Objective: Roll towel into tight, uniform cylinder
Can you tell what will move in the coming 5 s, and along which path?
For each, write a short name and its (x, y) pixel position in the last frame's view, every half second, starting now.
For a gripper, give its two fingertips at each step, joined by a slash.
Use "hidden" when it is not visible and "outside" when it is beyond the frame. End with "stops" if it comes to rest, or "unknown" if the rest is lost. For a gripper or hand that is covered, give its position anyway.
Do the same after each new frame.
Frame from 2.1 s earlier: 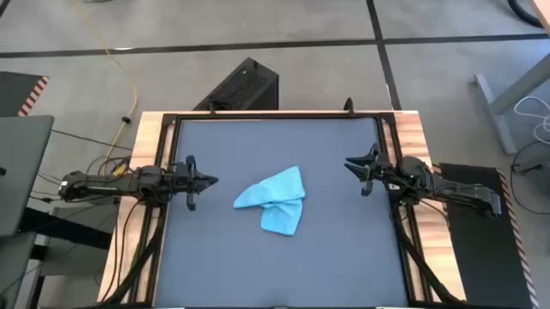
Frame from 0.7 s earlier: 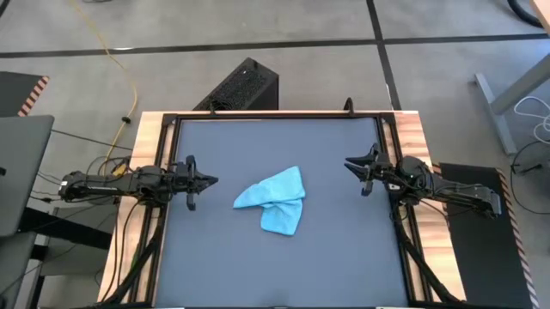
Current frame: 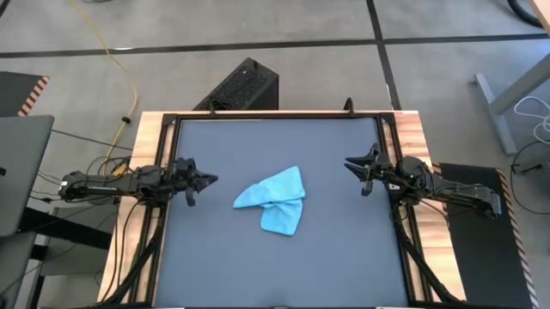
light blue towel: (276, 198) (276, 198) (276, 198) (276, 198) (276, 198) (276, 198) (277, 198) (277, 195) (272, 188) (268, 182) (264, 190)
robot's left gripper: (218, 178)/(218, 178) (218, 183)/(218, 183) (222, 185)/(222, 185) (235, 193)/(235, 194) (240, 203)/(240, 210) (239, 205)/(240, 212) (239, 212)/(239, 213) (240, 184)/(240, 184) (222, 121)/(222, 121) (229, 190)/(229, 190) (225, 218)/(225, 218)
robot's right gripper: (344, 164)/(345, 159) (350, 151)/(352, 146) (356, 151)/(355, 147) (327, 168)/(327, 165) (298, 194)/(298, 187) (298, 199)/(297, 193) (301, 201)/(301, 198) (296, 174)/(296, 174) (298, 109)/(298, 109) (293, 194)/(293, 194) (293, 222)/(292, 220)

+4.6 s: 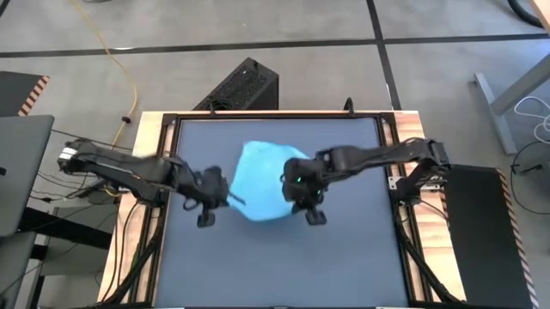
light blue towel: (267, 180) (263, 192) (259, 202) stops
robot's left gripper: (229, 204)/(229, 204) (219, 219)/(219, 219) (202, 221)/(202, 222) (218, 228)/(219, 238) (270, 217)/(269, 225) (275, 222)/(273, 230) (273, 221)/(271, 229) (274, 222)/(273, 229) (274, 226)/(273, 230) (272, 230)/(272, 230) (268, 235)/(268, 235)
robot's right gripper: (292, 210)/(292, 210) (295, 220)/(294, 217) (304, 194)/(303, 190) (306, 192)/(304, 188) (307, 191)/(305, 187) (312, 196)/(309, 192) (308, 196)/(306, 192) (308, 196)/(306, 192) (310, 196)/(308, 192) (314, 184)/(312, 180) (307, 186)/(304, 183)

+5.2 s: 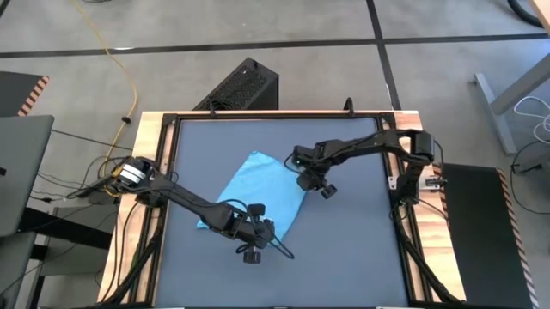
light blue towel: (259, 203) (259, 203) (259, 203) (258, 201) (256, 199) (258, 200) (266, 203) (274, 206) stops
robot's left gripper: (268, 237)/(268, 237) (272, 227)/(271, 233) (274, 227)/(272, 233) (271, 226)/(268, 232) (271, 235)/(271, 235) (259, 219)/(259, 219) (242, 234)/(242, 234) (230, 238)/(230, 238) (262, 227)/(262, 231) (280, 240)/(277, 247) (286, 239)/(283, 244)
robot's right gripper: (309, 189)/(306, 186) (308, 191)/(306, 187) (308, 190)/(305, 187) (308, 190)/(305, 186) (307, 187)/(307, 187) (317, 181)/(317, 181) (325, 189)/(325, 189) (332, 207)/(332, 207) (329, 206)/(329, 206) stops

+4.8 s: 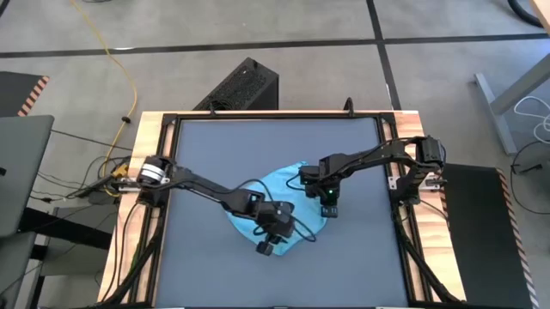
light blue towel: (278, 207) (278, 207) (278, 207) (279, 206) (282, 201) (278, 186) (277, 184) (282, 202) (280, 207) (277, 198) (277, 195)
robot's left gripper: (290, 236)/(287, 242) (283, 239)/(280, 244) (279, 240)/(277, 243) (274, 240)/(274, 240) (254, 238)/(254, 238) (247, 182)/(247, 183) (234, 141)/(234, 141) (247, 228)/(247, 228) (249, 249)/(249, 249) (233, 204)/(233, 204) (233, 197)/(233, 197)
robot's right gripper: (326, 208)/(326, 208) (327, 208)/(327, 208) (327, 208)/(327, 208) (337, 206)/(337, 206) (349, 217)/(349, 217) (330, 179)/(330, 179) (317, 132)/(317, 132) (332, 215)/(332, 214) (335, 215)/(335, 215) (319, 170)/(319, 170) (318, 169)/(318, 167)

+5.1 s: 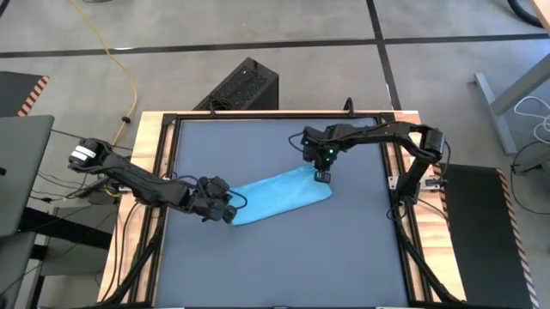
robot's left gripper: (233, 197)/(233, 197) (228, 200)/(228, 200) (231, 202)/(231, 202) (228, 201)/(228, 201) (224, 199)/(224, 199) (225, 197)/(225, 197) (224, 195)/(224, 195) (219, 193)/(219, 194) (217, 188)/(221, 191) (220, 184)/(226, 188) (240, 210)/(244, 216)
robot's right gripper: (317, 169)/(318, 167) (317, 162)/(317, 160) (304, 164)/(305, 161) (307, 167)/(307, 165) (306, 163)/(306, 161) (303, 160)/(303, 158) (304, 163)/(304, 161) (308, 165)/(308, 164) (301, 158)/(301, 157) (307, 179)/(307, 178) (312, 193)/(312, 192)

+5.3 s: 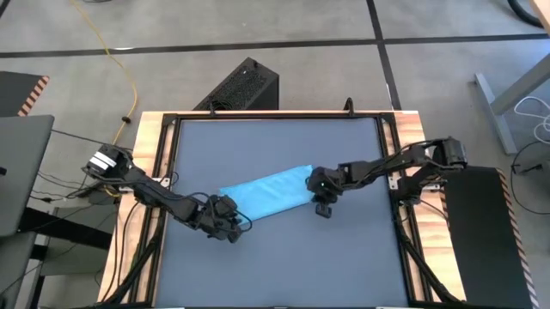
light blue towel: (272, 196) (270, 201) (268, 206) (264, 208) (261, 209) (264, 211) stops
robot's left gripper: (237, 215)/(241, 220) (234, 214)/(238, 219) (231, 214)/(235, 220) (222, 204)/(226, 210) (225, 203)/(229, 208) (226, 200)/(230, 205) (231, 179)/(234, 185) (233, 168)/(237, 173) (244, 159)/(248, 164) (238, 173)/(242, 178) (252, 166)/(252, 167)
robot's right gripper: (312, 201)/(312, 200) (308, 197)/(308, 196) (312, 216)/(312, 215) (309, 198)/(309, 197) (302, 201)/(302, 201) (313, 225)/(313, 225) (308, 206)/(308, 205) (307, 220)/(307, 219) (309, 225)/(309, 224) (306, 218)/(306, 217) (307, 223)/(307, 223)

